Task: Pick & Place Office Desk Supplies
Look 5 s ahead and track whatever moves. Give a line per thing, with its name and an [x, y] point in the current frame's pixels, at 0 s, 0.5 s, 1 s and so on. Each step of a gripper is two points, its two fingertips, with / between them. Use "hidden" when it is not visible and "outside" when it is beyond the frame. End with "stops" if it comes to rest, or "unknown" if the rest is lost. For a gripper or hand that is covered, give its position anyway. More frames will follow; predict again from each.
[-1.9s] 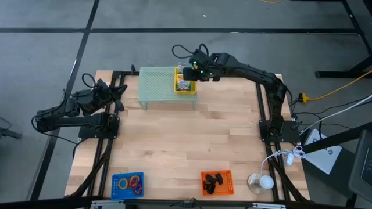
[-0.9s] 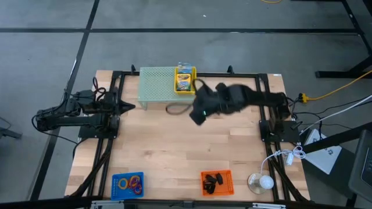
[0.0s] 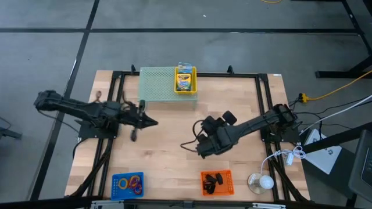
orange basket with black items: [217, 183] [217, 183] [217, 183] [217, 183] [217, 183] [207, 172] [196, 161] [184, 148] [182, 147] stops
robot's left gripper: [156, 124]/[156, 124] [159, 147]/[159, 147] [154, 171]/[154, 171] [155, 170]/[155, 170] [156, 169]/[156, 169] [156, 169]/[156, 169] [157, 169]/[156, 169] [156, 167]/[156, 167] [156, 166]/[156, 166] [155, 167]/[155, 167] [160, 158]/[160, 158]
robot's right gripper: [211, 123]/[215, 120] [216, 146]/[220, 143] [231, 174]/[236, 173] [228, 183]/[233, 182] [230, 181]/[235, 180] [225, 180]/[226, 180] [214, 164]/[214, 164] [195, 141]/[195, 141] [193, 142]/[195, 141] [186, 137]/[192, 132] [200, 158]/[204, 150]

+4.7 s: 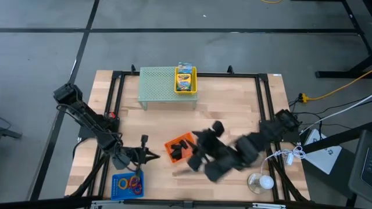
orange basket with black items: [181, 147] [181, 147] [181, 147] [181, 147] [181, 147] [184, 146] [185, 146] [185, 146] [183, 144] [177, 140] [161, 120]
robot's left gripper: [158, 161]/[158, 161] [161, 157]/[161, 157] [169, 152]/[169, 152] [171, 150]/[171, 150] [165, 158]/[165, 158] [168, 162]/[168, 162] [172, 156]/[170, 159] [173, 154]/[169, 158] [173, 151]/[171, 152] [170, 157]/[170, 157] [157, 137]/[157, 137]
robot's right gripper: [186, 138]/[192, 131] [214, 167]/[219, 158] [204, 180]/[208, 170] outside outside outside outside stops

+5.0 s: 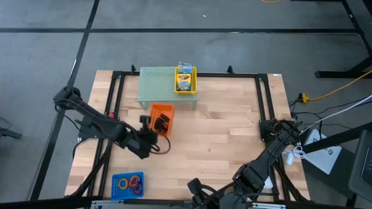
orange basket with black items: [161, 120] [151, 101] [152, 92] [159, 92] [160, 87] [162, 84] [163, 83] [164, 82] [165, 81] [162, 80] [161, 81]
robot's left gripper: [157, 137]/[157, 137] [150, 118]/[150, 118] [150, 107]/[150, 107] [156, 106]/[156, 106] [157, 101]/[157, 101] [160, 96]/[160, 96] [161, 96]/[161, 96] [161, 96]/[161, 96] [163, 94]/[163, 95] [160, 94]/[160, 94] [160, 95]/[160, 95]

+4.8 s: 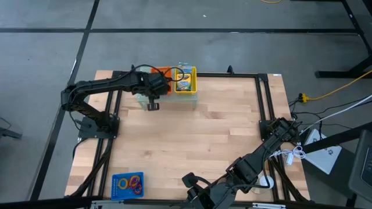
robot's left gripper: [160, 94]/[160, 94] [160, 95]/[160, 95] [160, 95]/[160, 95] [162, 94]/[162, 94] [161, 94]/[161, 95] [161, 94]/[161, 95] [161, 93]/[161, 95] [165, 91]/[165, 95] [161, 113]/[161, 117] [137, 153]/[136, 158] [123, 171]/[122, 177]

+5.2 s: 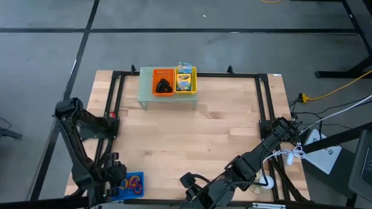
blue basket with colored rings: [127, 186] [127, 186] [126, 188] [124, 189] [124, 190] [126, 189] [132, 179] [135, 143] [130, 108] [124, 91] [117, 80]
robot's left gripper: [123, 171]/[123, 179] [124, 172]/[124, 181] [125, 175]/[124, 184] [125, 174]/[124, 183] [125, 172]/[123, 181] [125, 178]/[125, 180] [130, 171]/[130, 171] [127, 135]/[127, 135] [122, 103]/[123, 103] [118, 93]/[118, 93] [113, 84]/[113, 84]
robot's right gripper: outside outside outside/[176, 208] outside/[175, 207] outside/[175, 207] outside/[175, 207] outside/[174, 207] outside/[173, 205] outside/[173, 204] outside/[170, 200] [174, 206]/[168, 198]

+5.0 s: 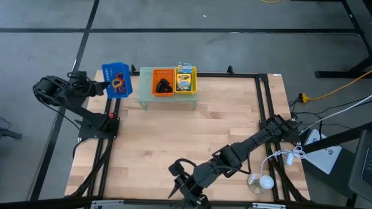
blue basket with colored rings: [117, 80] [120, 83] [133, 102] [131, 100] [131, 100] [132, 101] [133, 101] [133, 100] [130, 96] [129, 94] [137, 102]
robot's left gripper: [113, 84]/[113, 84] [115, 86]/[115, 86] [127, 103]/[127, 103] [126, 101]/[126, 101] [126, 101]/[126, 101] [126, 102]/[126, 102] [127, 101]/[127, 102] [127, 100]/[127, 101] [127, 100]/[127, 100] [122, 95]/[122, 95] [127, 101]/[127, 101]
robot's right gripper: [174, 206]/[168, 198] [172, 203]/[167, 195] [171, 201]/[166, 193] [168, 194]/[162, 185] [165, 196]/[160, 187] [187, 202]/[180, 193] [231, 170]/[225, 162] [248, 157]/[243, 150] [256, 148]/[251, 141] [252, 146]/[247, 140] [252, 146]/[247, 140]

